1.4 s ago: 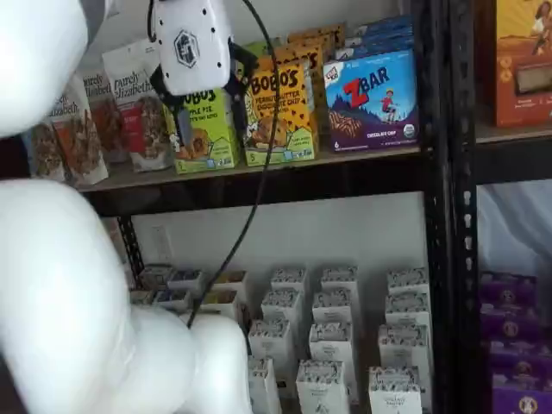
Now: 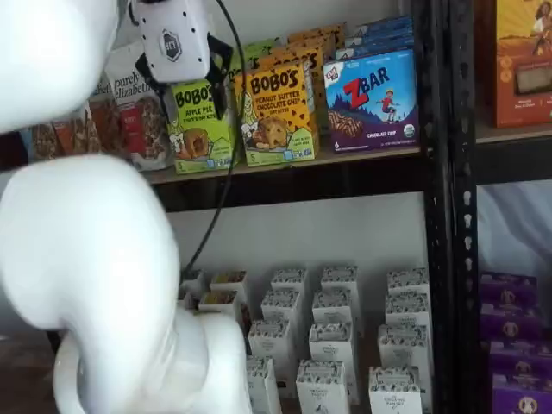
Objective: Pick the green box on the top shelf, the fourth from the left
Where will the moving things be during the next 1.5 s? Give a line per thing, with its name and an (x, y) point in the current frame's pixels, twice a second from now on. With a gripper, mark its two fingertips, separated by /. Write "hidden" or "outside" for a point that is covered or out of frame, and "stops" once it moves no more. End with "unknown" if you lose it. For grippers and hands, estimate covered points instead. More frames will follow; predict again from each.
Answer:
white gripper with black fingers: (171, 123)/(220, 119) (168, 111)/(216, 107) (167, 102)/(213, 97) (168, 99)/(213, 94)

